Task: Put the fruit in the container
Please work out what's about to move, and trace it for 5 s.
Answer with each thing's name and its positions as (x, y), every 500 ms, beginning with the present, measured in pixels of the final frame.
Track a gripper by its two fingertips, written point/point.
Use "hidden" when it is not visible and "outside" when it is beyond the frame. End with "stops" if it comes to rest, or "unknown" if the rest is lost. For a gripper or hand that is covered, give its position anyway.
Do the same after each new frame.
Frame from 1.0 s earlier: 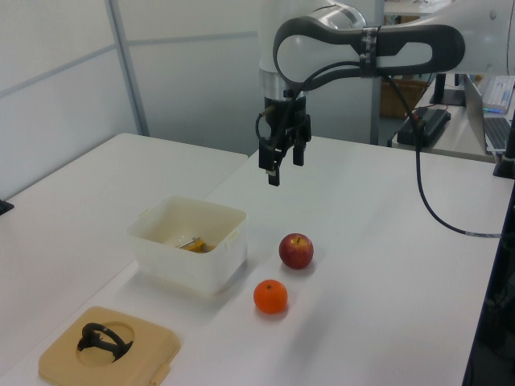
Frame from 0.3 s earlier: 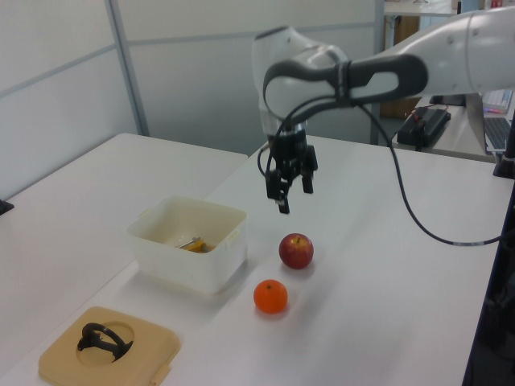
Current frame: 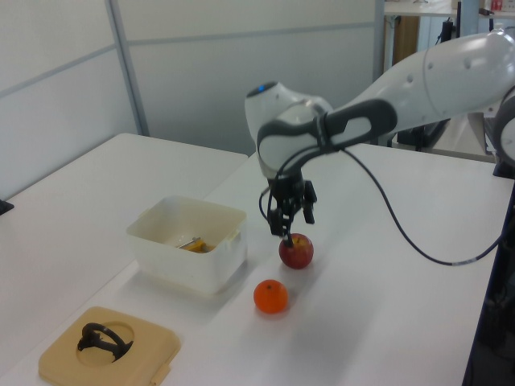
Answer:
red apple: (296, 251) (299, 249) (282, 198) (222, 202) (221, 240) stops
orange: (270, 297) (270, 297) (270, 297) (270, 297) (270, 297) (270, 297) (270, 297) (270, 300) (262, 280) (233, 230) (198, 230)
gripper: (310, 224)/(290, 245) (312, 243)/(293, 264) (296, 198)/(277, 216) (232, 193)/(214, 213) (220, 196)/(199, 217) (267, 211)/(251, 233) (288, 248)/(275, 272) (276, 277)/(262, 302) (274, 290)/(261, 312) (244, 208)/(229, 227) (195, 197)/(178, 215)

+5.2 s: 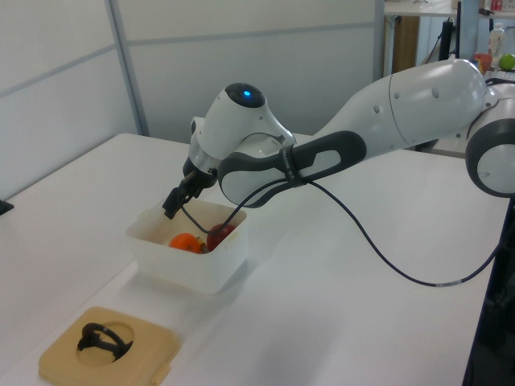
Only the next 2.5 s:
orange: (185, 249) (171, 256) stops
gripper: (193, 196)/(169, 215) (231, 190)/(206, 209) (284, 179)/(259, 200) (293, 159)/(268, 179) (296, 161)/(270, 181) (299, 158)/(273, 178)

